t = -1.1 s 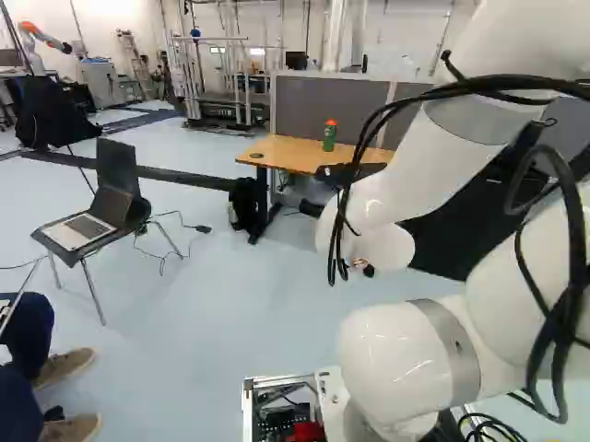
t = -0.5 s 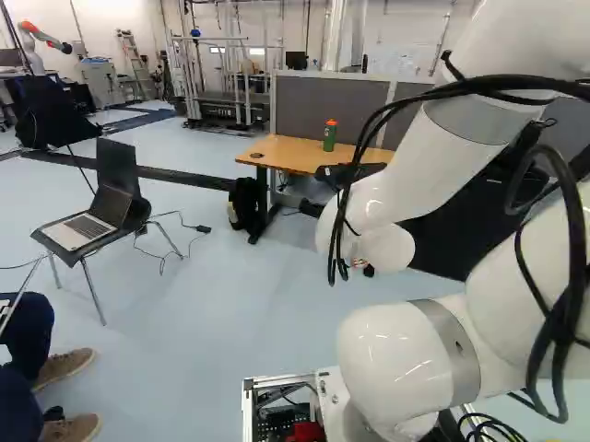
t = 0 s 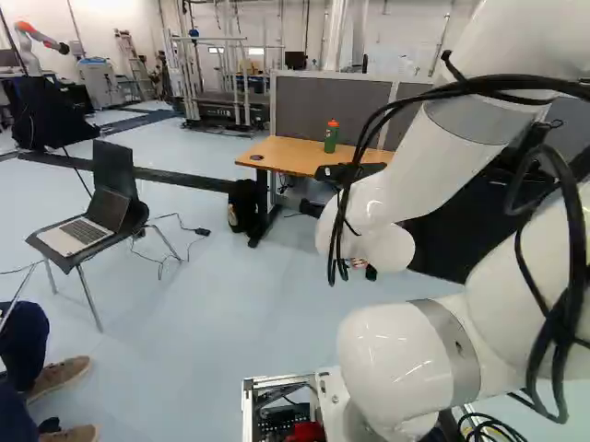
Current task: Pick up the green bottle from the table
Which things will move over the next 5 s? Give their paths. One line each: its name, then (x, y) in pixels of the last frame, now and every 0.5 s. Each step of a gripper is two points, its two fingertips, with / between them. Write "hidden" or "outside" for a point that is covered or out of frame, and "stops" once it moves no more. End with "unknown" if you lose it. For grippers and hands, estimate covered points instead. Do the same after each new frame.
green bottle with orange cap: (331, 136) (335, 141) (332, 146) (321, 149) (310, 154) (311, 161) (316, 170) (317, 171) hidden hidden hidden
robot's right gripper: (301, 197)/(342, 196) (301, 197)/(342, 196) (301, 197)/(342, 196) (301, 197)/(342, 196) (301, 197)/(342, 196) (301, 197)/(342, 196) (301, 197)/(342, 196) (299, 190)/(337, 189) (298, 182)/(334, 182) (299, 173)/(333, 174) (301, 173)/(334, 175)

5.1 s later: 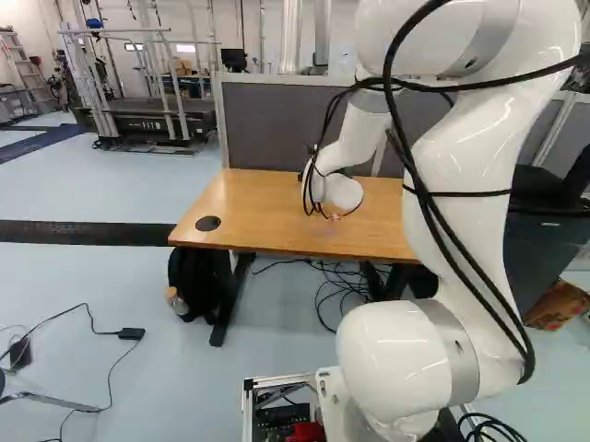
robot's right gripper: (301, 173)/(334, 174) (303, 168)/(333, 171) (303, 166)/(333, 169) (306, 165)/(327, 167) (311, 164)/(323, 166) (314, 161)/(327, 162) (318, 157)/(331, 159) (320, 152)/(334, 154) (320, 153)/(335, 155) (321, 155)/(337, 157) (319, 161)/(336, 162)

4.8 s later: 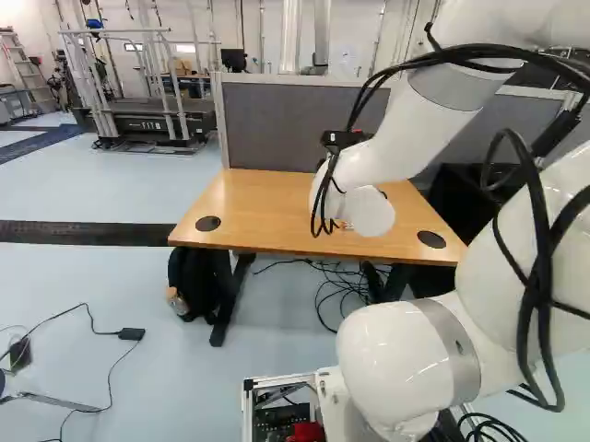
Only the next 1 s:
green bottle with orange cap: hidden (335, 180) (333, 198)
robot's right gripper: (320, 157)/(337, 159) (317, 171)/(333, 172) (313, 190)/(329, 190)

